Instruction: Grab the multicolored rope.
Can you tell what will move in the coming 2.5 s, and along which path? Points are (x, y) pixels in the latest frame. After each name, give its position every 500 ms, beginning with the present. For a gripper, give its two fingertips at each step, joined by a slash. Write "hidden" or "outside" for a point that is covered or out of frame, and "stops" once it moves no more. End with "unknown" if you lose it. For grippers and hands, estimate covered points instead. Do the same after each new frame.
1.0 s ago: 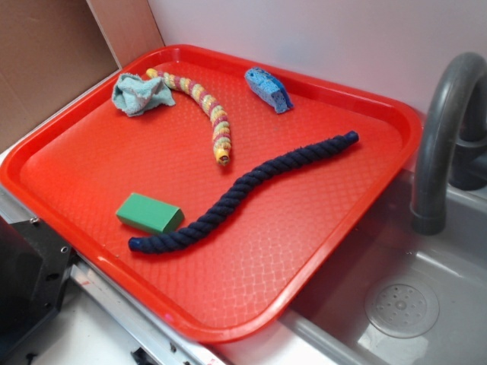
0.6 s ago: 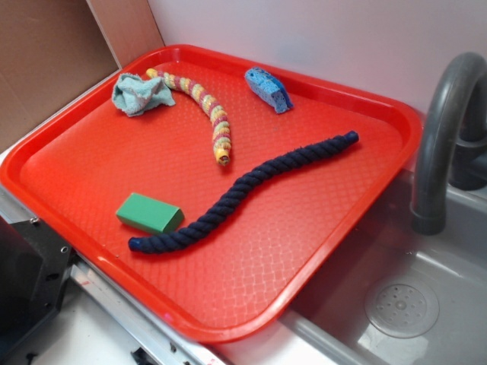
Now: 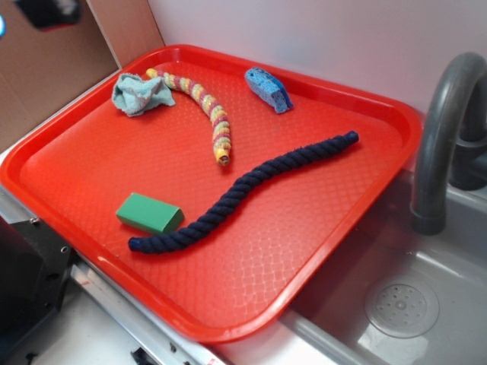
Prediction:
robot's right gripper: outside/(54, 18) (108, 66)/(171, 46) (152, 82)/(209, 61) (183, 123)/(238, 106) (204, 125)/(249, 111) (217, 114)/(239, 107)

